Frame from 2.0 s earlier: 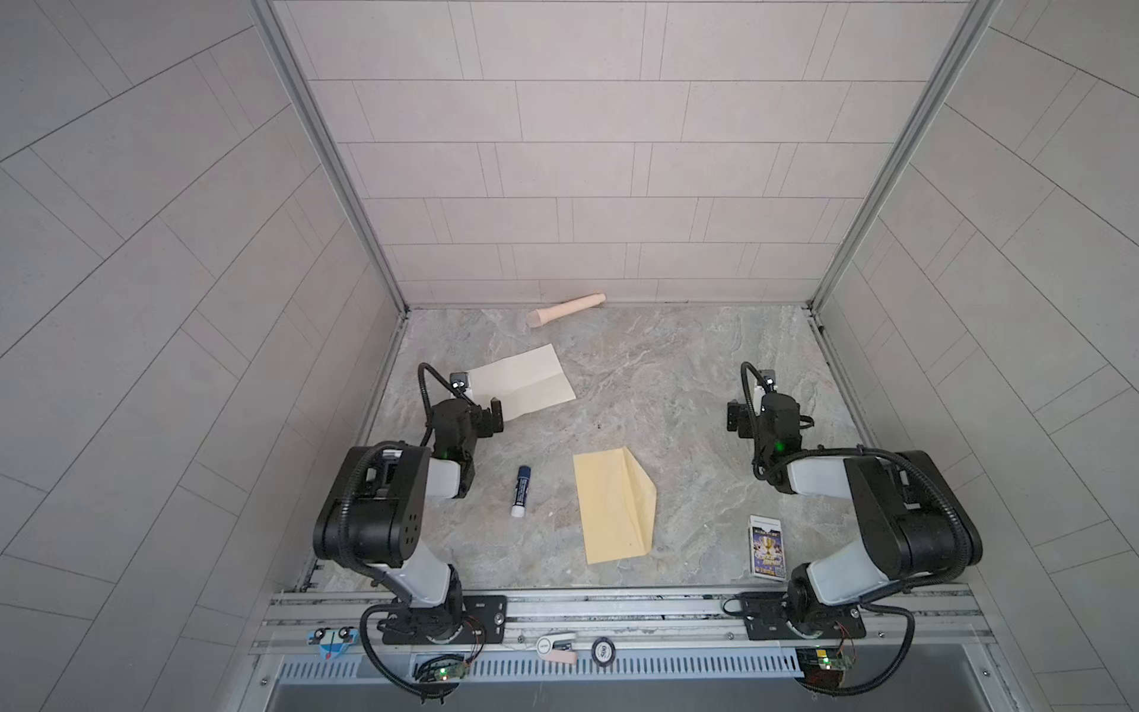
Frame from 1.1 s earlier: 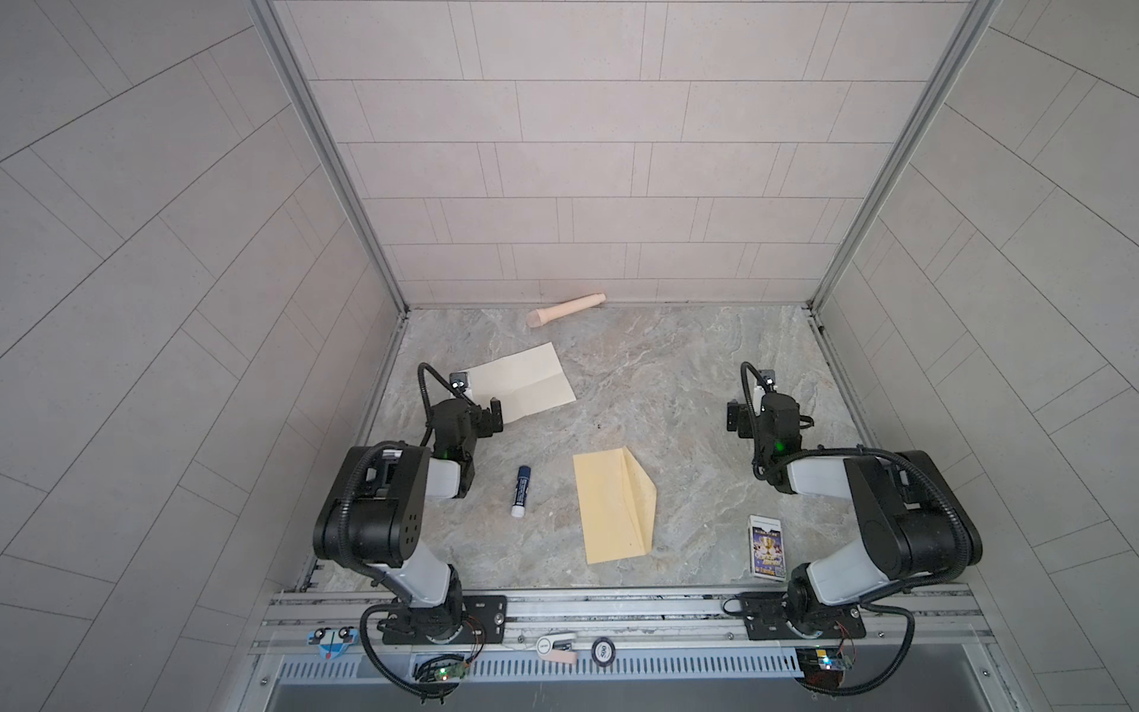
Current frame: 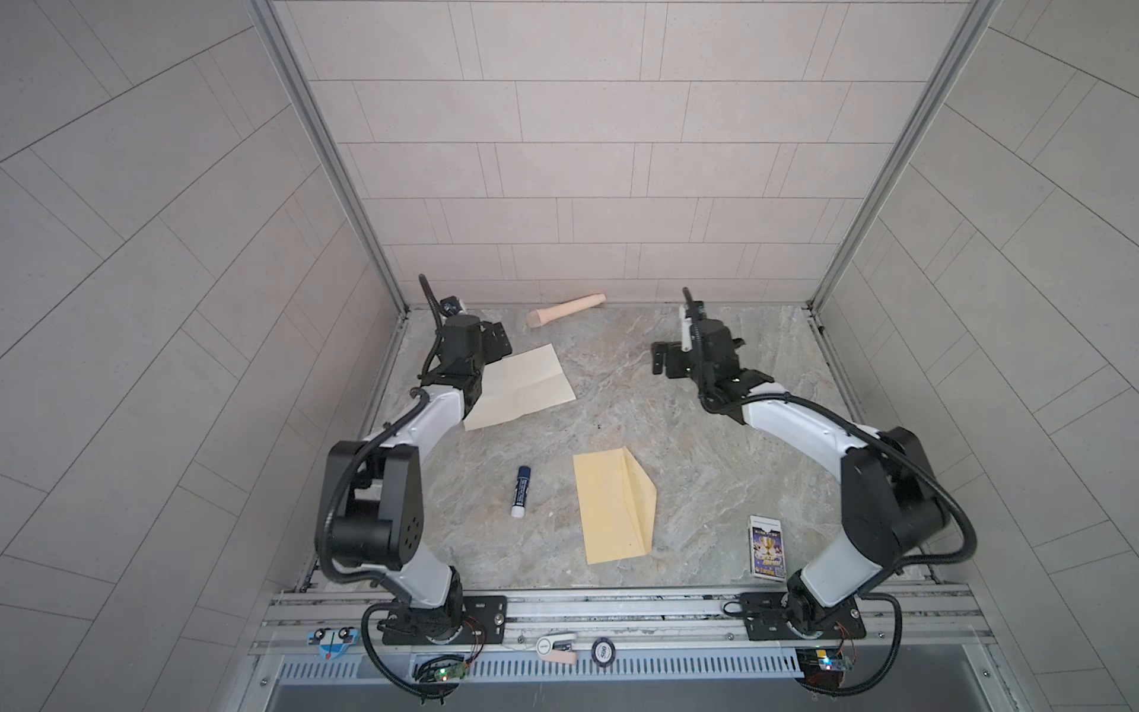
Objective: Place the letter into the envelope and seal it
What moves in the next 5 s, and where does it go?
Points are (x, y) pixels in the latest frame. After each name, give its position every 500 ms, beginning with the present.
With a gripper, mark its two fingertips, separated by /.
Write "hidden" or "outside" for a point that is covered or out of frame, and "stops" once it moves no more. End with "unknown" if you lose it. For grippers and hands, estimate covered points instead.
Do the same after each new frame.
cream paper letter: (518, 386) (519, 386) (539, 391) (576, 401) (584, 404) (586, 403) (587, 402) (589, 404) (585, 396) (595, 383) (605, 370)
left gripper: (509, 352)/(500, 326) (528, 382)/(521, 359) (550, 389)/(543, 367) (583, 404)/(578, 381) (572, 423)/(568, 400) (569, 426)/(565, 402) (569, 424)/(564, 401) (571, 422)/(563, 401) (567, 405)/(558, 385) (574, 385)/(556, 368) (587, 365)/(560, 354)
right gripper: (655, 372)/(655, 347) (577, 391)/(570, 371) (597, 408)/(591, 389) (633, 422)/(626, 403) (623, 420)/(613, 405) (627, 410)/(618, 398) (634, 397)/(626, 388) (620, 403)/(618, 398) (615, 386)/(614, 382) (614, 368)/(614, 365) (614, 355)/(614, 351)

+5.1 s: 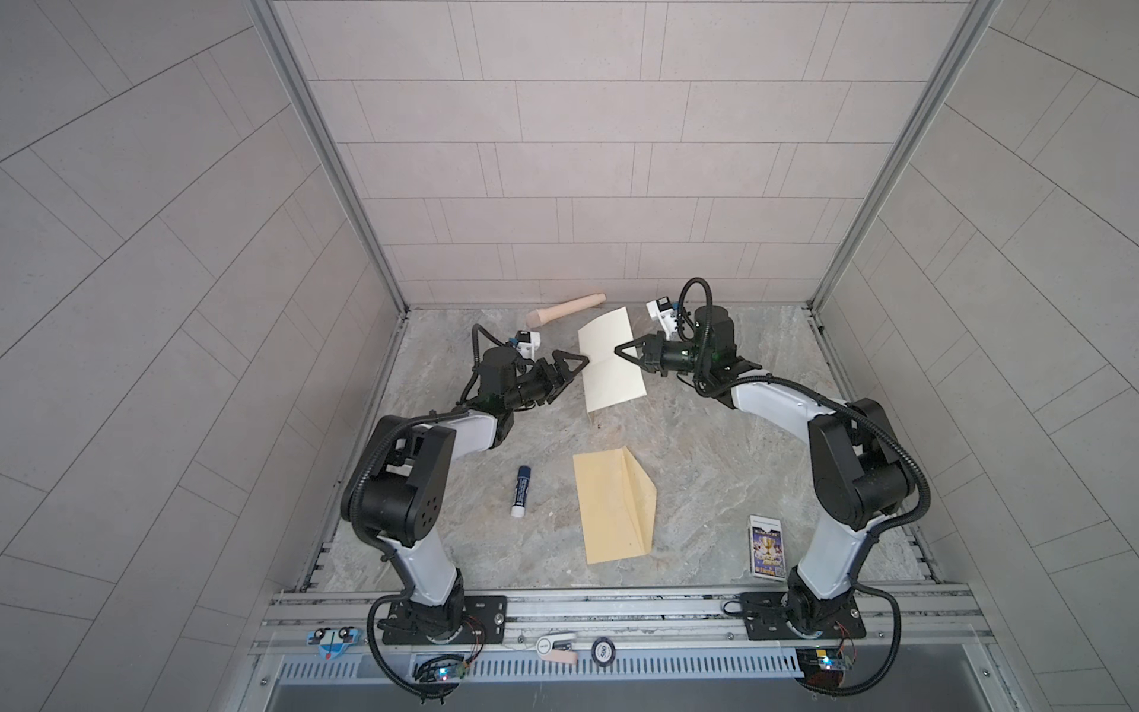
cream paper letter: (607, 367) (603, 372) (606, 375) (611, 382) (623, 405) (625, 411) (628, 405) (627, 397) stops
left gripper: (589, 361)/(561, 351) (600, 365)/(596, 361) (599, 369)/(597, 365) (601, 376)/(601, 372) (617, 395)/(615, 392) (619, 401)/(618, 397) (611, 408)/(610, 404) (603, 409)/(602, 405) (603, 404)/(602, 400) (601, 397)/(600, 392) (597, 390)/(597, 383)
right gripper: (614, 352)/(614, 349) (610, 361)/(610, 358) (621, 369)/(625, 364) (636, 375)/(644, 370) (654, 376)/(665, 370) (634, 381)/(635, 376) (635, 374)/(636, 368) (634, 371)/(637, 366) (646, 350)/(651, 337) (639, 369)/(647, 346) (625, 394)/(629, 381)

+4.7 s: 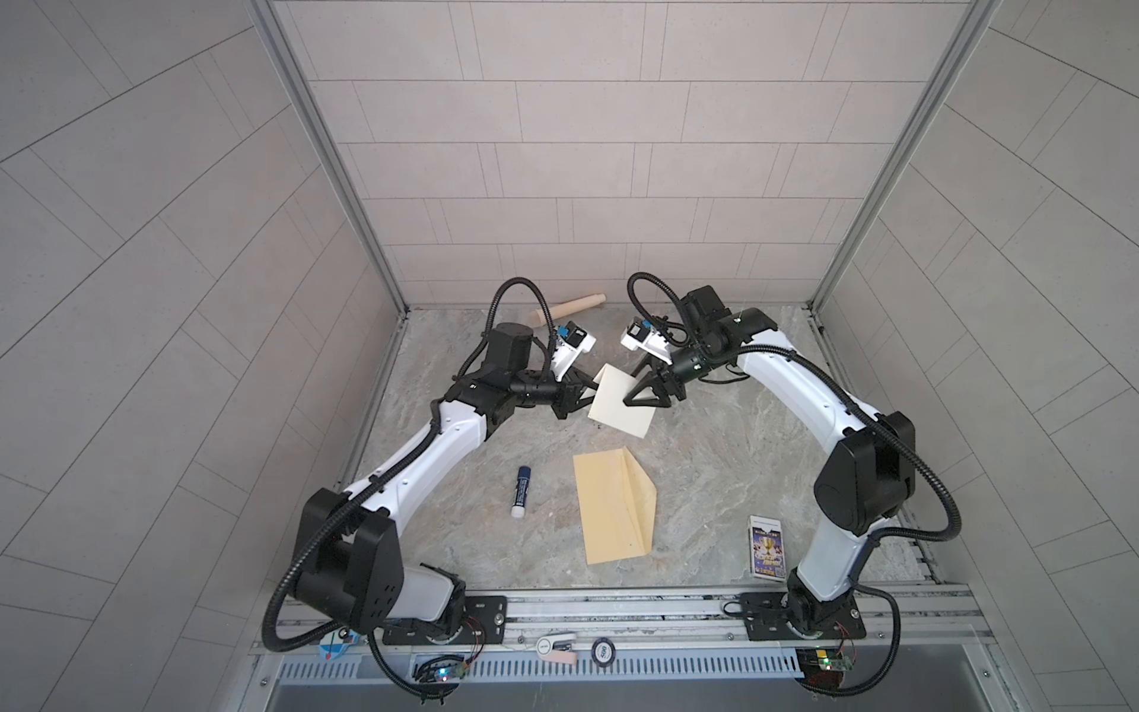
cream paper letter: (623, 401) (625, 393) (625, 388) (624, 385) (618, 386) (613, 385) (608, 383) (606, 382) stops
right gripper: (625, 402)/(632, 376) (625, 388)/(626, 384) (623, 383)/(624, 380) (621, 380)/(623, 376) (622, 383)/(624, 378) (626, 383)/(629, 372) (630, 384)/(634, 367) (622, 380)/(626, 360) (598, 368)/(600, 351) (580, 359)/(580, 348) (603, 348)/(612, 341)

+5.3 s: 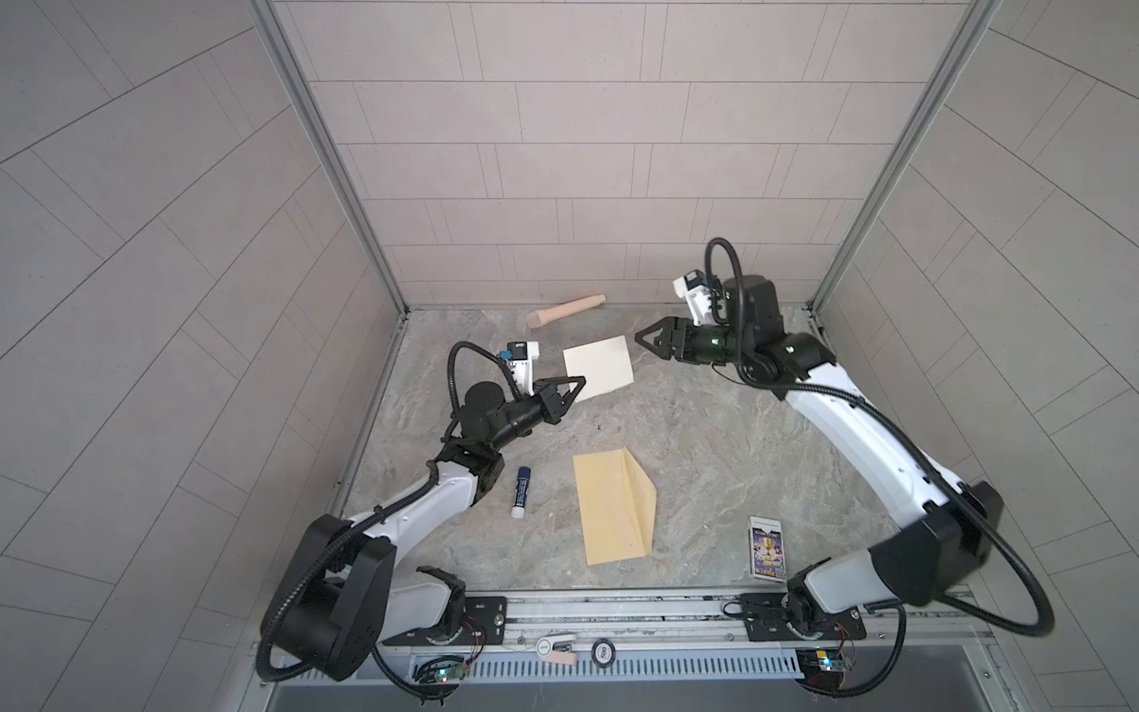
cream paper letter: (598, 368) (603, 345) (605, 339) (624, 348) (663, 379) (661, 392) (664, 399) stops
left gripper: (586, 381)/(584, 377) (596, 363)/(593, 360) (599, 358)/(595, 355) (603, 367)/(596, 364) (606, 407)/(571, 406) (626, 414)/(590, 411) (628, 421)/(595, 418) (622, 444)/(599, 436) (610, 490)/(607, 472) (601, 492)/(601, 476) (599, 482)/(600, 465)
right gripper: (635, 338)/(651, 329) (651, 368)/(653, 338) (627, 362)/(635, 338) (637, 349)/(638, 344) (668, 372)/(668, 368) (664, 381)/(666, 378) (672, 389)/(673, 383) (666, 420)/(670, 408) (648, 491)/(653, 477) (637, 494)/(639, 480) (636, 486)/(630, 468)

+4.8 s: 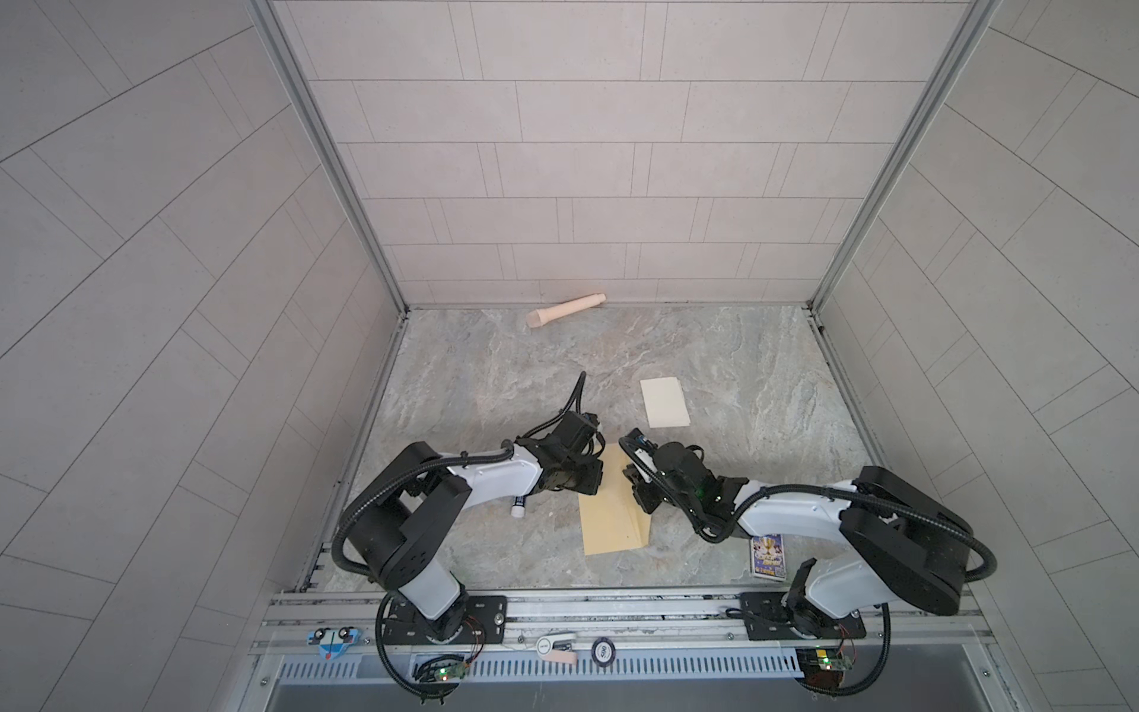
left gripper: (598, 486)/(600, 468) (600, 475)/(600, 461) (605, 472)/(603, 461) (605, 472)/(603, 461) (605, 472)/(603, 461) (616, 463)/(614, 443) (654, 402)/(648, 381) (658, 393)/(649, 374) stops
right gripper: (632, 488)/(625, 470) (643, 482)/(637, 465) (664, 475)/(657, 457) (643, 504)/(639, 490) (667, 511)/(662, 495) (690, 461)/(687, 441) (686, 396)/(693, 383) (680, 398)/(686, 387) (674, 399)/(679, 391) stops

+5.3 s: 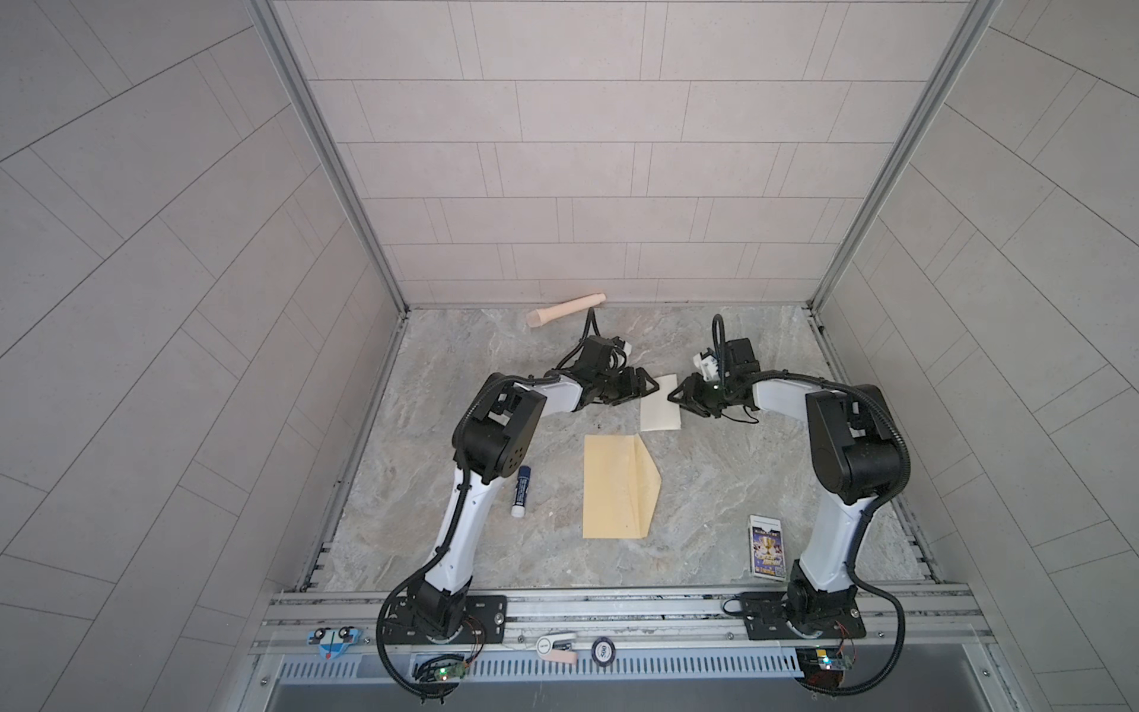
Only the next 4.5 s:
cream paper letter: (658, 402) (658, 401) (658, 401) (657, 402) (656, 403) (657, 394) (653, 383) (640, 382) stops
left gripper: (658, 388)/(648, 372) (656, 390)/(647, 376) (653, 394)/(646, 384) (651, 395)/(646, 388) (651, 396)/(646, 389) (644, 390)/(632, 379) (637, 377)/(613, 363) (638, 366)/(618, 357) (637, 365)/(635, 361) (642, 365)/(641, 361)
right gripper: (667, 399)/(671, 393) (665, 392)/(668, 387) (664, 393)/(667, 387) (663, 394)/(666, 389) (664, 397)/(667, 392) (667, 389)/(668, 385) (665, 379)/(665, 376) (657, 379)/(658, 376) (666, 388)/(663, 378) (663, 378)/(661, 369)

